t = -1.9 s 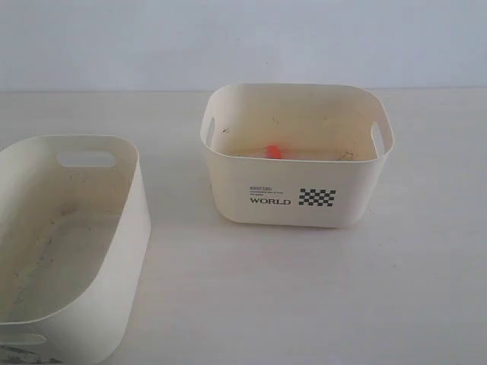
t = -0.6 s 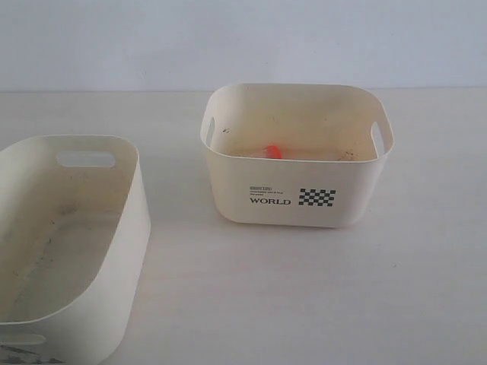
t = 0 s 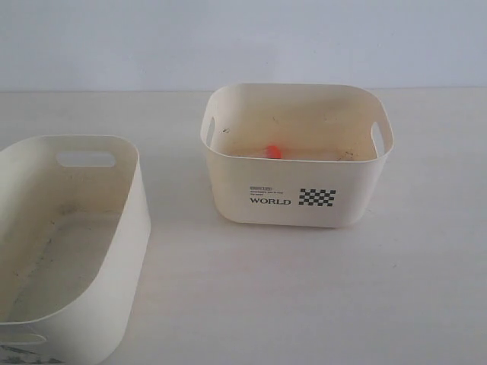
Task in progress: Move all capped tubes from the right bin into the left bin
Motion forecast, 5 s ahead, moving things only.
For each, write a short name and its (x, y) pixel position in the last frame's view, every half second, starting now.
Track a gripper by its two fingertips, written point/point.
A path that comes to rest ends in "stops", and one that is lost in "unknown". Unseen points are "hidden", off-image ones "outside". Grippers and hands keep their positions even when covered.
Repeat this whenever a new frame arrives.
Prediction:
robot's right gripper: outside outside (469, 54)/(469, 54) (349, 27)/(349, 27) (295, 66)/(296, 66) (267, 147)/(313, 141) (263, 182)/(307, 177) (264, 199)/(307, 195) (266, 201)/(306, 196) (279, 199)/(299, 196) (270, 126)/(292, 124)

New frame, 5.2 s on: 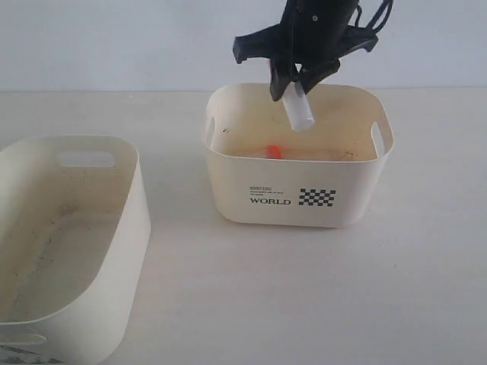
clear tube with orange cap: (291, 95) (183, 178) (75, 260) (51, 278) stops
robot's right gripper: (273, 96)/(296, 93) (2, 168)/(33, 150) (20, 153)/(23, 151) (200, 91)/(201, 91) (282, 79)/(282, 79) (277, 123)/(277, 123) (252, 161)/(288, 162) (248, 156)/(284, 159) (245, 178)/(280, 181) (256, 184)/(261, 184) (263, 152)/(263, 152)

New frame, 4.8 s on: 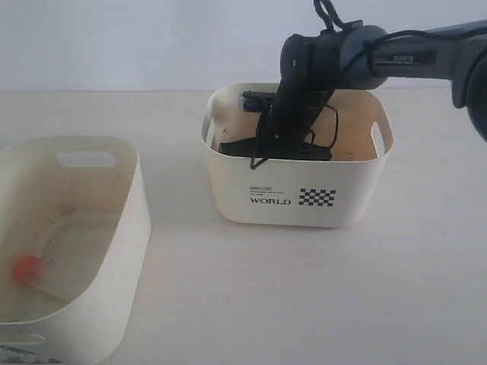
robot's right gripper: (261, 188)/(261, 188) (270, 93)/(270, 93) (287, 124)/(287, 124) (249, 148)/(286, 145) (234, 134)/(272, 140) (236, 142)/(270, 160) (242, 131)/(270, 155) (242, 143)/(269, 167) (242, 146)/(270, 169) (243, 150)/(271, 174) (247, 156)/(265, 172)

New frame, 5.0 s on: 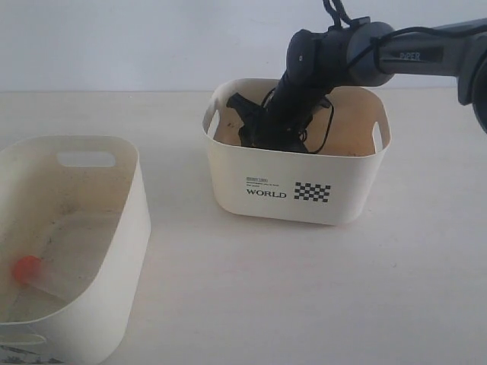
robot's right gripper: (247, 156)/(265, 172) (253, 116)/(253, 116) (265, 103)/(265, 103) (262, 150)/(293, 145) (256, 138)/(295, 136) (252, 145)/(291, 149) (249, 174)/(285, 181) (267, 180)/(267, 180) (260, 107)/(260, 107) (263, 105)/(272, 107) (229, 152)/(288, 167)

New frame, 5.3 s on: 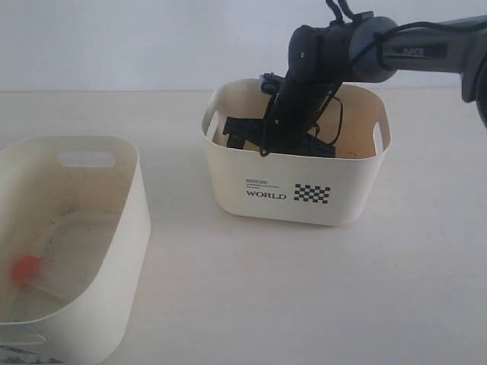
robot's right gripper: (236, 166)/(291, 180) (237, 166)/(291, 182) (268, 180)/(268, 180) (267, 80)/(267, 81) (310, 113)/(310, 113) (282, 132)/(305, 129) (282, 158)/(322, 150) (281, 177)/(320, 169) (269, 190)/(308, 185) (272, 191)/(305, 187) (274, 100)/(297, 98)

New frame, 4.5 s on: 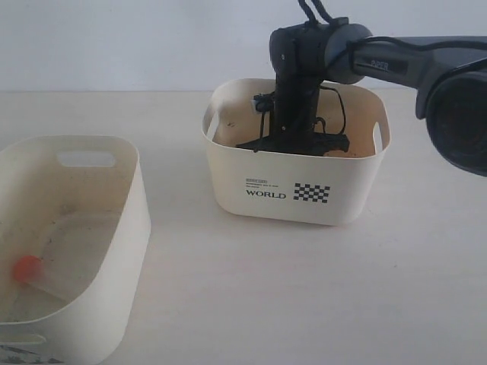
clear tube with blue cap: hidden hidden (176, 103) (98, 163) (76, 223) (90, 245) stops
robot's right gripper: (272, 191)/(305, 187) (274, 100)/(297, 98) (203, 84)/(229, 82) (6, 154)/(46, 139) (29, 165)/(53, 152) (188, 95)/(188, 95) (267, 66)/(268, 66) (246, 115)/(246, 115) (230, 145)/(256, 146) (230, 149)/(267, 156) (225, 155)/(247, 161)

